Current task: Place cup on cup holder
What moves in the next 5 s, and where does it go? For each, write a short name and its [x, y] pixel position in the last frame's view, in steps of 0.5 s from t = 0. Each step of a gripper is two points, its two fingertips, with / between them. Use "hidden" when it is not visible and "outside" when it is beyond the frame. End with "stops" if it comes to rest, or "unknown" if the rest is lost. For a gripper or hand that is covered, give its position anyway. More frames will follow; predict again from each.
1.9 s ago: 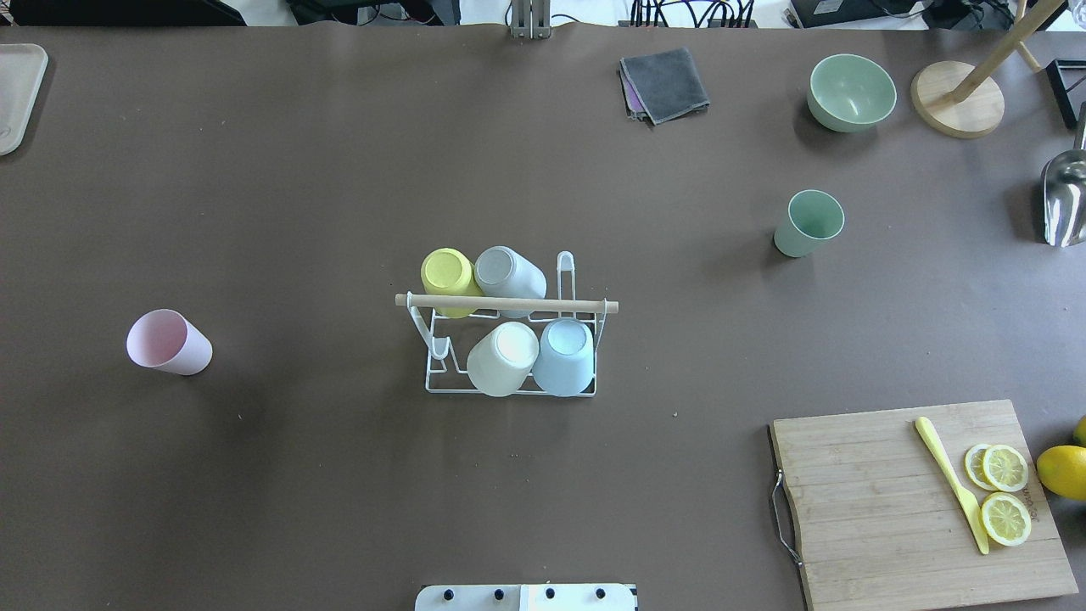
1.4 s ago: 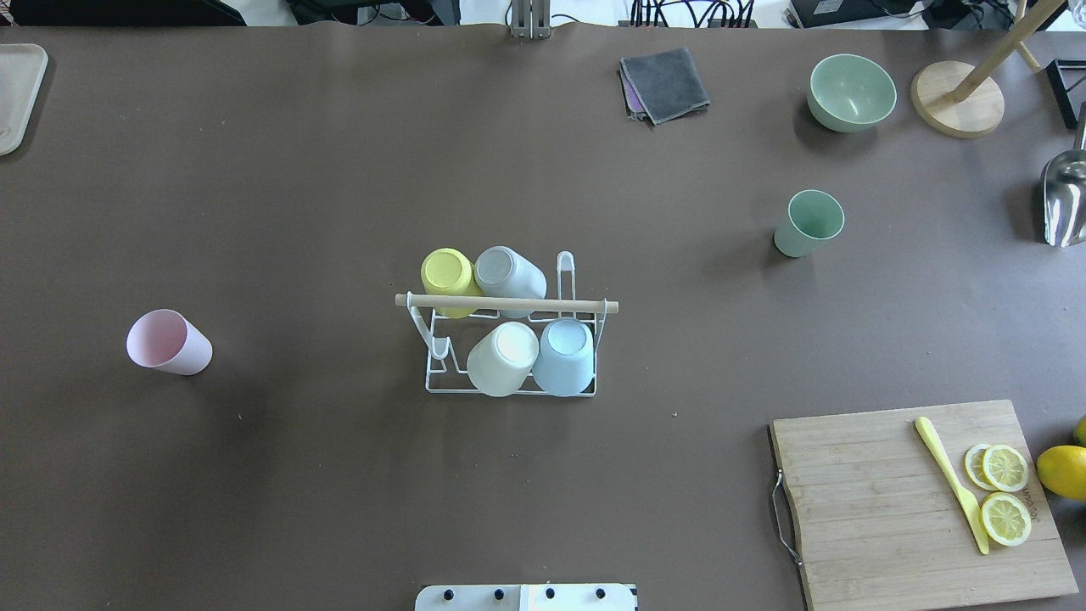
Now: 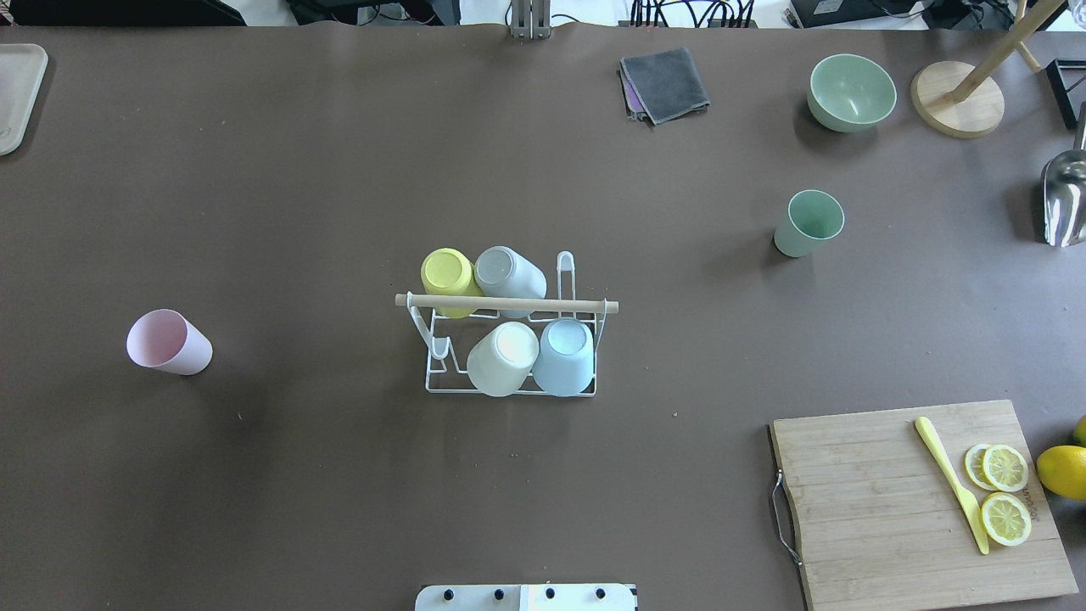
robot's left gripper: outside outside outside outside outside outside outside outside outside/[63, 232] [133, 248]/[191, 275] [156, 269]/[200, 306]
robot's right gripper: outside outside outside outside outside [1084, 178]/outside [994, 146]/[1064, 149] [900, 89]/[968, 94] [784, 129]/[846, 128] [771, 154]/[827, 145] [761, 170]/[813, 158]

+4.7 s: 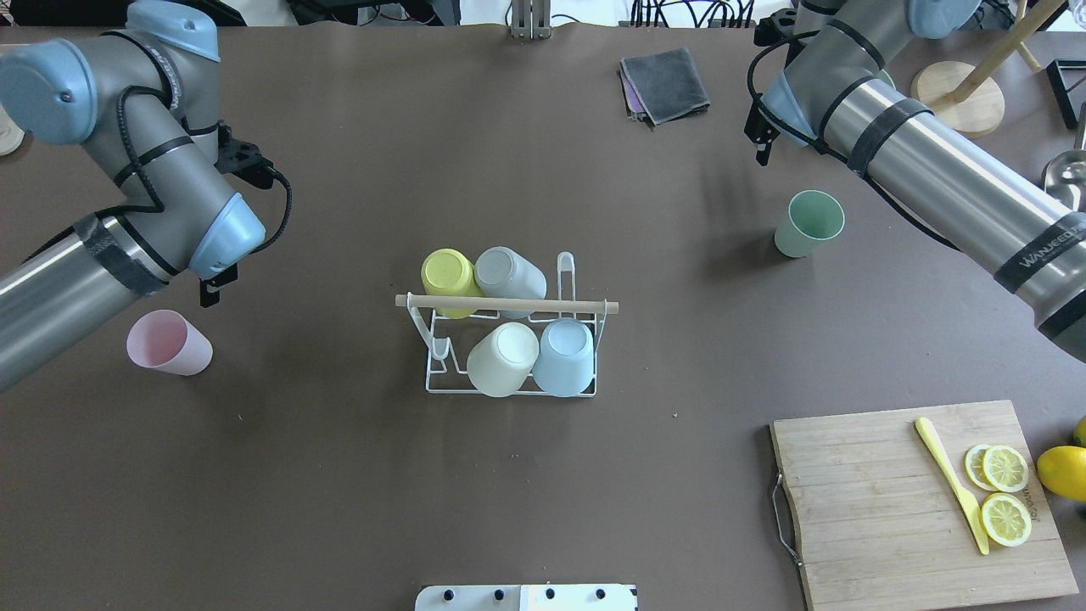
pink cup: [170, 343] [170, 343] [170, 343] [170, 343] [170, 343] [170, 343] hidden [131, 338] [138, 339] [188, 322] [244, 301]
green cup: [809, 222] [809, 222] [809, 222] [809, 222] [809, 222] [809, 222] [809, 222] [809, 222] [809, 222] [818, 207] [828, 189]
robot's left gripper: [158, 267]/[206, 300] [165, 277]/[207, 315] [174, 295]/[213, 335] [167, 300]/[206, 340] [152, 311]/[189, 351] [140, 323]/[176, 360] [122, 332]/[158, 367] [96, 330]/[128, 361] [99, 337]/[127, 365] [149, 314]/[173, 347] [222, 280]/[243, 319]
robot's right gripper: [763, 163]/[817, 152] [761, 176]/[813, 162] [767, 191]/[818, 177] [757, 210]/[810, 199] [747, 226]/[800, 213] [754, 234]/[805, 219] [760, 237]/[811, 223] [767, 243]/[817, 227] [770, 248]/[820, 231] [780, 247]/[816, 234] [792, 227]/[828, 215]

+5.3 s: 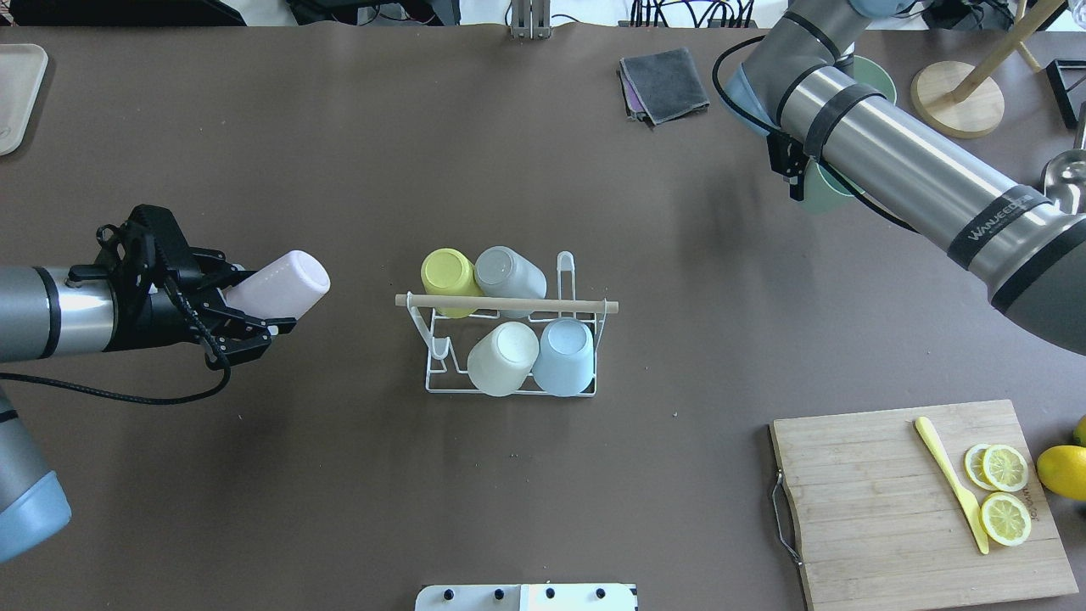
pink cup: [277, 289] [313, 318] [349, 348] [381, 341] [401, 332] [414, 327] [427, 315] [433, 324] [437, 342] stops
green cup: [833, 178] [806, 146] [778, 114] [743, 98] [691, 82] [620, 101] [564, 161] [548, 199] [542, 227] [541, 233] [544, 236]
robot's left gripper: [269, 279]/[291, 322] [320, 310]/[347, 356] [343, 338]/[377, 383] [376, 322]/[418, 362] [389, 321]/[431, 357] [403, 319]/[446, 352] [414, 304]/[456, 333] [419, 304]/[462, 332] [406, 305]/[464, 343] [361, 291]/[419, 333] [260, 238]/[311, 279]
robot's right gripper: [798, 200]/[835, 188] [766, 161]/[806, 148] [737, 127]/[777, 113] [699, 84]/[736, 72] [650, 70]/[685, 60] [580, 74]/[612, 63] [531, 149]/[559, 127] [518, 194]/[545, 167] [512, 221]/[536, 192] [513, 225]/[537, 197] [514, 230]/[537, 201]

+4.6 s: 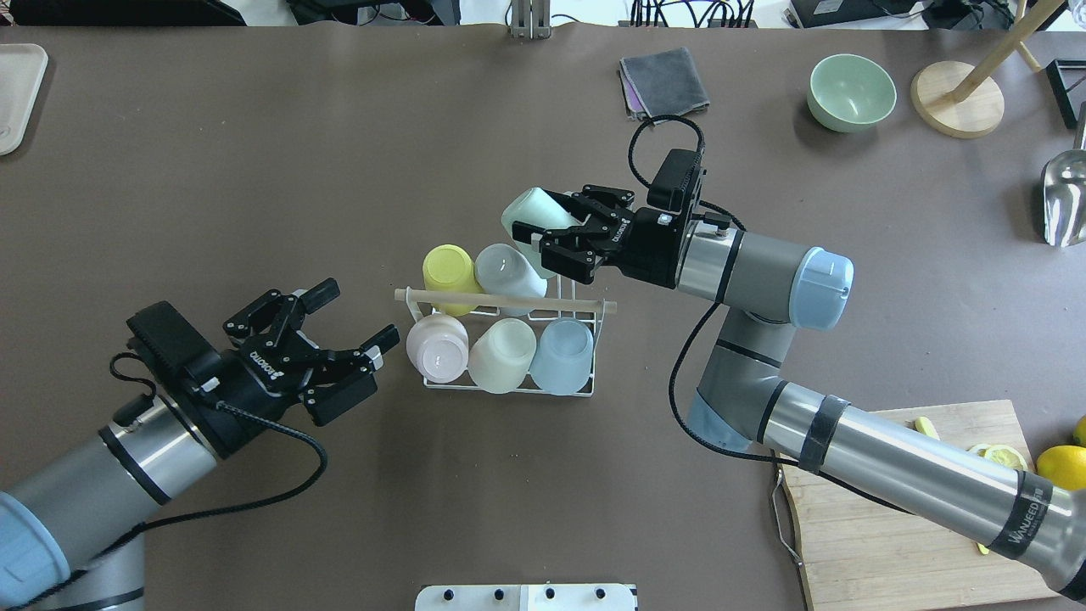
green cup: [541, 233] [544, 237] [548, 238] [552, 238] [559, 253] [567, 268] stops
robot's left gripper: [341, 285]/[397, 330] [224, 224]/[278, 260] [17, 209]/[84, 218] outside outside outside outside outside outside outside outside
robot's right gripper: [514, 225]/[537, 196] [515, 231]/[538, 202] [518, 232]/[541, 204] [524, 230]/[546, 202] [531, 232]/[552, 204] [541, 241]/[562, 212] [549, 240]/[577, 200] [592, 153]/[626, 118] [664, 14]/outside [715, 32]/[781, 28] [780, 141]/[851, 143]

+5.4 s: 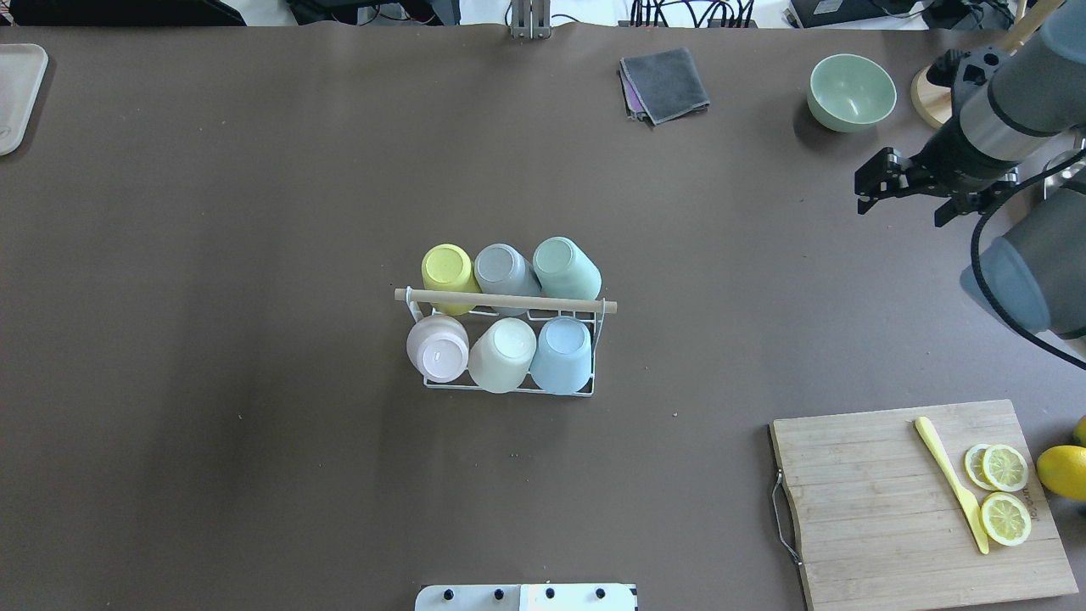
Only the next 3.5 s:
robot's right gripper: [858, 208]/[928, 219] [989, 255]/[1062, 257] outside outside outside stops

